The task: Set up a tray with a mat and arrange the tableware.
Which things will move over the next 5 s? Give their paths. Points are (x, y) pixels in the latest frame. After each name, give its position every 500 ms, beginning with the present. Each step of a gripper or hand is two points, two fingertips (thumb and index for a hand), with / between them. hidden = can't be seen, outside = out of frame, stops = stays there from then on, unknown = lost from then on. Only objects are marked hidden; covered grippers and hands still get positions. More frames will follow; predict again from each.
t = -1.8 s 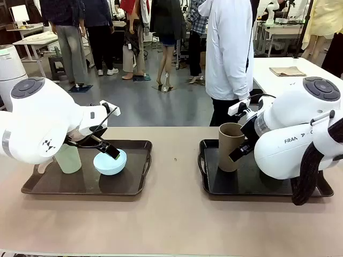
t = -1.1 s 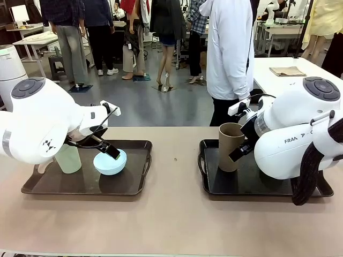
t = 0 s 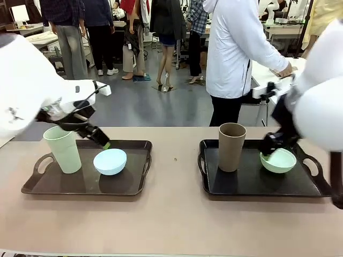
beige cloth mat: (286, 71) (285, 56) (285, 40) (282, 30) (271, 34) (257, 45) (253, 61) (247, 74) (255, 83) (266, 88) (265, 88)
hand on the left: (292, 69)/(295, 71) (291, 53)/(294, 57) (289, 38)/(293, 42) (282, 29)/(286, 33) (260, 33)/(262, 38) (237, 43)/(238, 48) (238, 51)/(236, 55) (234, 61)/(231, 67) (238, 73)/(236, 79) (244, 80)/(243, 86) (241, 78)/(240, 84)
hand on the right: outside outside outside (284, 21)/(292, 24) (280, 22)/(285, 26) (268, 33)/(272, 40) (265, 53)/(267, 61) (257, 66)/(260, 74) (267, 72)/(270, 79) (280, 75)/(283, 82) (280, 76)/(283, 84)
robot's left gripper: (109, 147)/(90, 136) (102, 152)/(82, 141) (102, 152)/(82, 141) (93, 155)/(73, 146) (82, 128)/(71, 128) (35, 105)/(46, 121) (47, 107)/(54, 128) (51, 112)/(55, 134) stops
robot's right gripper: (284, 145)/(260, 157) (303, 148)/(275, 160) (323, 150)/(303, 148) outside outside outside outside outside stops

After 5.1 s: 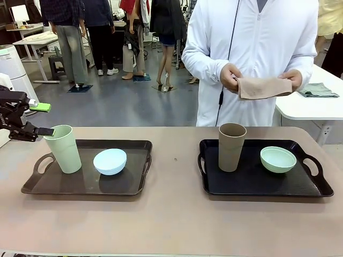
beige cloth mat: (264, 88) (236, 79) (242, 81) (245, 88) (243, 89) (246, 87) (241, 84) (233, 81) (235, 69) (239, 73) (248, 77)
hand on the left: (240, 77)/(238, 84) (242, 51)/(244, 58) (248, 55)/(247, 60) (253, 62)/(252, 70) (248, 67)/(248, 80) (243, 67)/(245, 77) (211, 57)/(212, 65) (210, 37)/(208, 43) (249, 14)/(243, 21) (260, 20)/(262, 24) (251, 27)/(254, 29)
hand on the right: (279, 77)/(282, 84) (255, 56)/(252, 65) (254, 54)/(254, 63) (256, 56)/(254, 64) (247, 64)/(251, 72) (253, 63)/(255, 72) (276, 72)/(271, 80) (278, 84)/(272, 91) (267, 79)/(263, 88) (259, 40)/(253, 48) (262, 31)/(256, 35)
robot's left gripper: (49, 110)/(54, 133) (49, 110)/(54, 133) (61, 101)/(63, 117) (143, 99)/(130, 89) (170, 123)/(160, 102) (166, 119)/(157, 99) (196, 124)/(191, 107) (197, 128)/(193, 112) (201, 141)/(196, 127) (215, 154)/(212, 140) (219, 154)/(217, 140)
robot's right gripper: outside outside outside outside outside/(337, 141) outside/(337, 134) (321, 130)/(296, 135) (319, 131)/(294, 136) (313, 144)/(289, 147) (309, 149)/(285, 152) (307, 150)/(284, 153)

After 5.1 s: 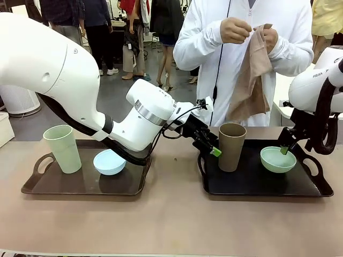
brown cup: (232, 147) (232, 147) (233, 147) (234, 145) (234, 144) (237, 132) (239, 114) (240, 103) stops
light green bowl: (278, 160) (278, 160) (278, 160) (278, 160) (274, 158) (279, 150) (292, 135) (300, 127) stops
beige cloth mat: (250, 78) (240, 83) (238, 82) (233, 84) (234, 77) (232, 78) (244, 74) (253, 73) (260, 97) (267, 151) (271, 171)
hand on the left: (249, 28)/(251, 30) (248, 36)/(249, 42) (244, 37)/(247, 41) (236, 37)/(239, 41) (209, 27)/(213, 31) (220, 12)/(215, 21) (214, 39)/(213, 46) (208, 51)/(209, 57) (206, 78)/(208, 85) (212, 159)/(213, 167) (211, 185)/(213, 195)
hand on the right: (263, 31)/(258, 34) (248, 33)/(248, 40) (251, 35)/(250, 41) (256, 40)/(251, 46) (286, 38)/(281, 44) (294, 43)/(287, 50) (292, 29)/(287, 36) (301, 28)/(297, 35) (318, 72)/(317, 80) (325, 160)/(333, 165) (340, 190)/(342, 194)
robot's left gripper: (220, 154)/(217, 140) (226, 155)/(224, 140) (232, 162)/(230, 150) (235, 157)/(233, 147) (236, 155)/(235, 151) (239, 146)/(237, 133) (240, 117)/(237, 101) (243, 121)/(240, 106) stops
robot's right gripper: (307, 151)/(284, 153) (303, 156)/(281, 159) (295, 159)/(278, 160) (289, 160)/(279, 161) (284, 160)/(282, 160) (291, 149)/(291, 149) (317, 122)/(315, 122) (314, 125)/(313, 125) stops

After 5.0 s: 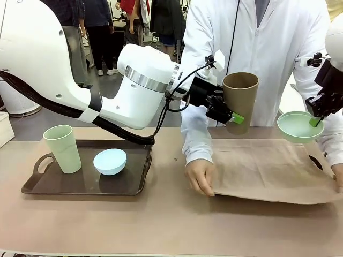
brown cup: (240, 103) (240, 103) (240, 103) (240, 103) (240, 103) (238, 106) (233, 132) (235, 138) (235, 143) (235, 147) (235, 148)
light green bowl: (300, 127) (300, 127) (300, 127) (300, 127) (300, 127) (299, 132) (288, 147) (283, 153) (282, 157) (284, 160) (285, 160)
beige cloth mat: (271, 171) (267, 176) stops
hand on the left: (211, 185)/(213, 195) (193, 145)/(190, 157) (198, 110)/(196, 115) (194, 115)/(192, 121) (193, 115)/(191, 122) (225, 84)/(226, 89) (262, 84)/(261, 89) (288, 85)/(287, 92) outside outside outside
hand on the right: (340, 190)/(342, 194) (325, 148)/(333, 155) (270, 101)/(271, 105) (265, 90)/(265, 94) (259, 84)/(259, 88) (259, 81)/(257, 88) (278, 79)/(283, 81) (283, 76)/(290, 79) outside outside outside
robot's left gripper: (242, 120)/(240, 104) (242, 120)/(240, 104) (242, 120)/(240, 104) (242, 120)/(240, 104) (242, 120)/(240, 104) (241, 123)/(239, 108) (234, 147)/(233, 133) (236, 152)/(236, 138) (236, 159)/(236, 145) (234, 161)/(235, 146) (229, 160)/(229, 145)
robot's right gripper: (314, 125)/(313, 125) (314, 125)/(313, 125) (314, 125)/(313, 125) (314, 125)/(313, 125) (314, 125)/(313, 125) (312, 129)/(311, 130) (301, 145)/(300, 145) (292, 152)/(292, 152) (293, 155)/(292, 155) (304, 154)/(288, 156) (306, 150)/(291, 152)

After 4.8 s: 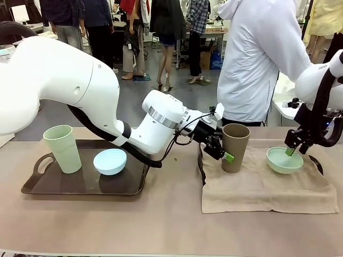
grey-green cloth mat: hidden (317, 55) (311, 44) (280, 41) (206, 42) (169, 43) (141, 55) (113, 66) (89, 75) (82, 85) (87, 88)
hand on the left: outside (323, 56)/(326, 61) (309, 46)/(310, 55) (262, 39)/(259, 47) (200, 35)/(197, 41) outside outside outside (82, 64)/(76, 68) (76, 68)/(70, 73) (80, 66)/(78, 73)
hand on the right: outside (311, 43)/(315, 47) (309, 31)/(315, 33) (293, 26)/(294, 35) (216, 26)/(212, 35) (171, 34)/(169, 42) (148, 44)/(147, 52) (125, 54)/(125, 62) (106, 67)/(108, 74) (101, 83)/(102, 94) (93, 78)/(95, 88)
robot's left gripper: (233, 160)/(233, 144) (219, 162)/(219, 148) (199, 156)/(194, 143) (189, 145)/(181, 132) (191, 150)/(184, 137) (184, 145)/(172, 133) (116, 135)/(96, 133) (102, 138)/(85, 138) (74, 86)/(71, 110) (57, 72)/(64, 103) outside/(25, 107)
robot's right gripper: (302, 153)/(289, 155) (319, 145)/(303, 147) outside/(328, 139) outside/(329, 139) outside/(330, 140) outside/(336, 132) outside/(340, 136) outside/(339, 139) outside/(337, 118) outside (335, 93)/outside

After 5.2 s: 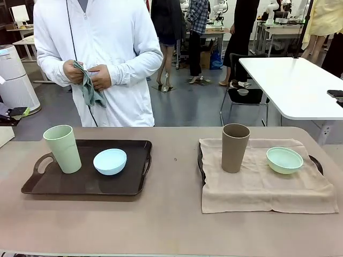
grey-green cloth mat: (90, 87) (94, 88) (99, 89) (98, 89) (97, 88) (98, 89) (97, 88) (92, 84) (84, 77) (77, 71) (67, 56)
hand on the left: (83, 64)/(83, 72) (86, 66)/(88, 73) (89, 68)/(93, 75) (93, 62)/(94, 69) (97, 57)/(95, 63) (94, 54)/(91, 60) (86, 52)/(85, 58) (75, 43)/(75, 50) (64, 30)/(64, 36) (52, 16)/(53, 23) (66, 14)/(62, 20)
hand on the right: (88, 70)/(91, 78) (93, 66)/(90, 75) (99, 61)/(89, 71) (100, 58)/(89, 70) (101, 56)/(89, 69) (101, 55)/(90, 65) (101, 54)/(91, 60) (104, 63)/(96, 68) (109, 77)/(102, 83) (113, 91)/(109, 98) (66, 18)/(66, 26)
robot's left gripper: outside/(27, 111) outside/(26, 109) outside/(26, 109) outside/(26, 109) outside/(26, 109) (2, 88)/(25, 113) (10, 91)/(2, 95) (20, 96)/outside (25, 98)/(7, 86) (44, 103)/(44, 91) (50, 102)/(45, 89)
robot's right gripper: (332, 93)/outside (336, 90)/outside (336, 91)/outside (336, 91)/outside (336, 91)/outside (320, 85)/(335, 58) (243, 93)/(231, 84) (225, 99)/(211, 106) (219, 103)/(208, 111) (157, 115)/(152, 123) (160, 117)/(152, 124)

